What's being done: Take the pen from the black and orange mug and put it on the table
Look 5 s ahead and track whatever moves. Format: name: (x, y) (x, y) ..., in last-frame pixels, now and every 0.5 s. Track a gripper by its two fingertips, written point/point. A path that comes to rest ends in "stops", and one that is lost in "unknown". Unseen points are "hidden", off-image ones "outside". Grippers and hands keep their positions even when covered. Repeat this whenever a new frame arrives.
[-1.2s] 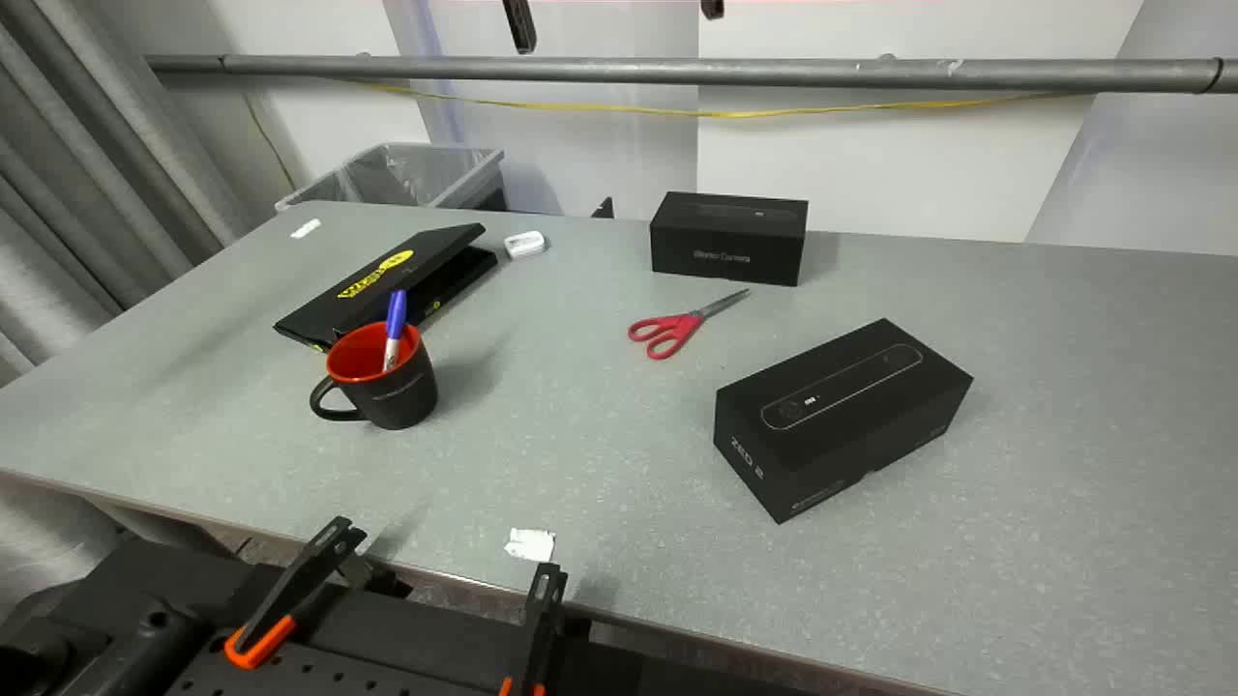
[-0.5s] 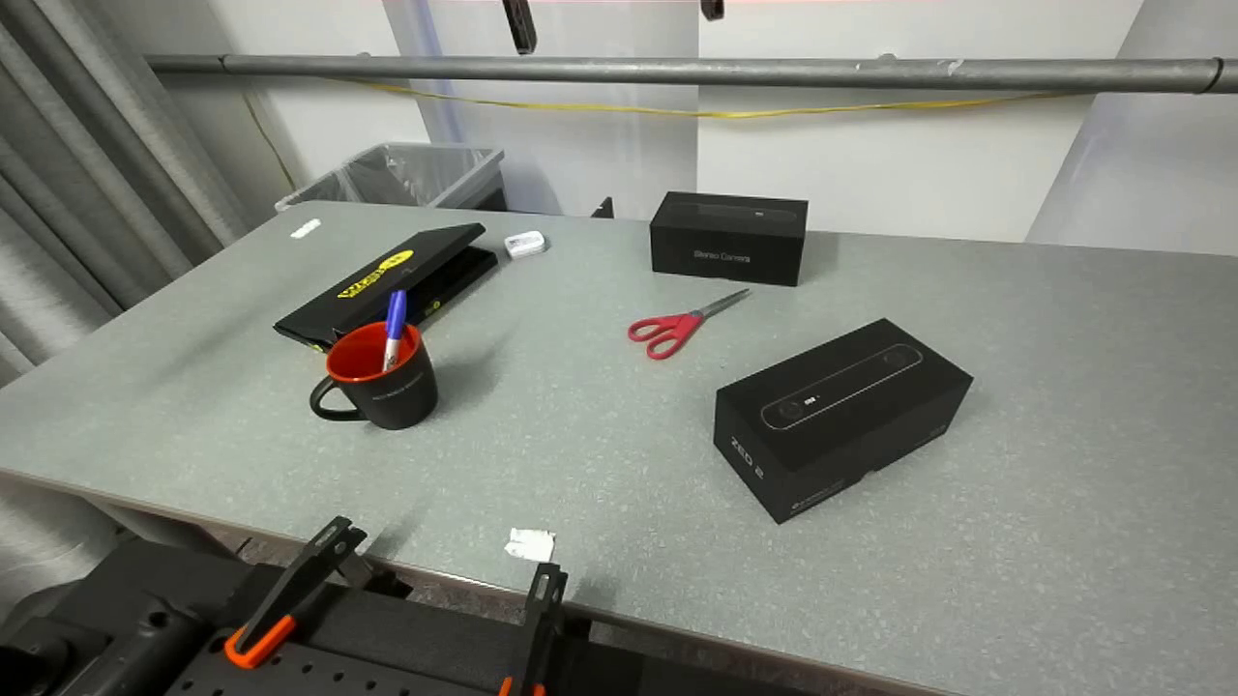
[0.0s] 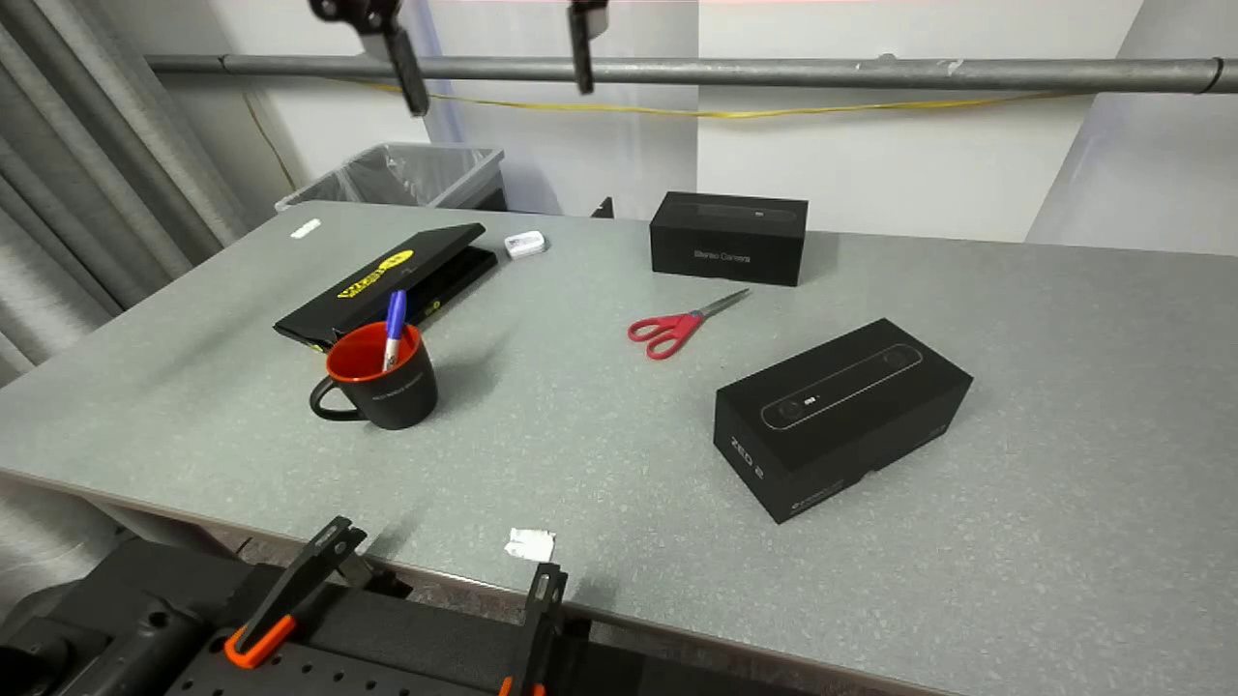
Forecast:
black two-finger gripper: (420, 112)/(586, 91) (326, 212)/(484, 188) (284, 272)/(437, 240) (308, 296)/(437, 273) (319, 298)/(435, 275) (330, 300)/(434, 277) (346, 302)/(444, 284) (351, 318)/(440, 298) (359, 308)/(419, 294) (367, 298)/(399, 290) (397, 296)/(413, 293)

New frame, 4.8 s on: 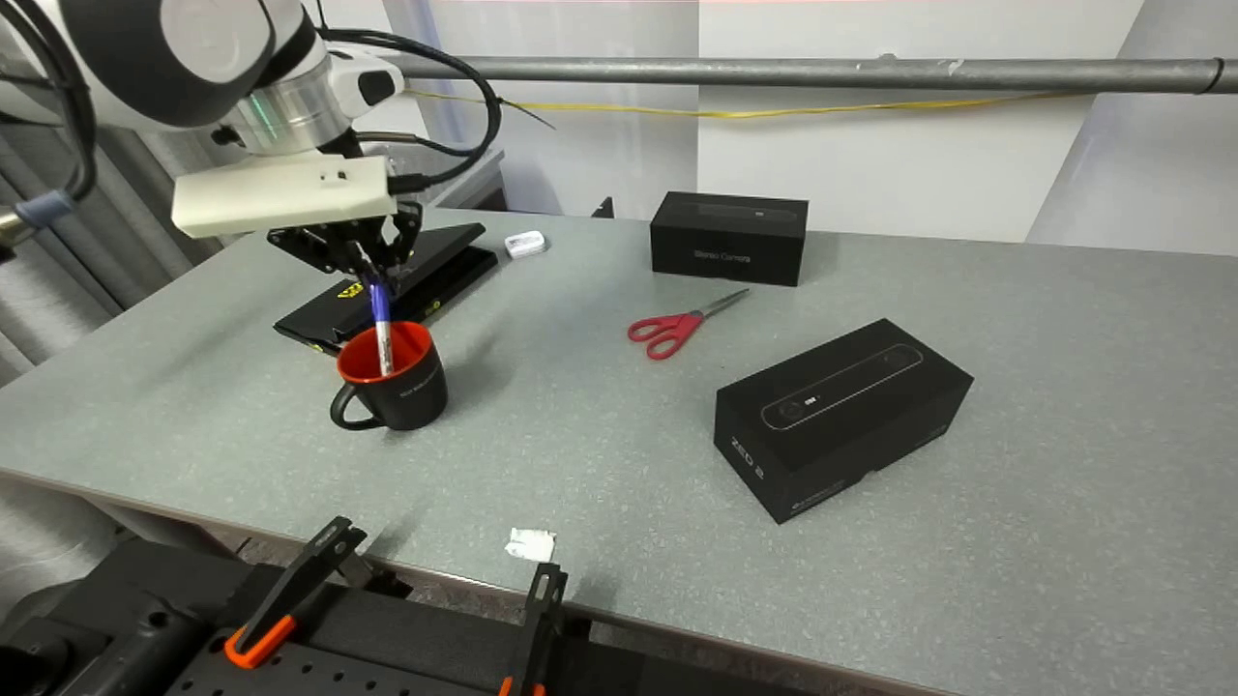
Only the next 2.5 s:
blue-capped marker pen: (383, 346) (447, 354) (510, 361) (565, 369) (585, 377) (598, 383)
black two-finger gripper: (371, 292)/(387, 288) (436, 303)/(452, 300) (500, 314)/(518, 312) (551, 322)/(575, 320) (549, 318)/(596, 313) (547, 315)/(609, 309)

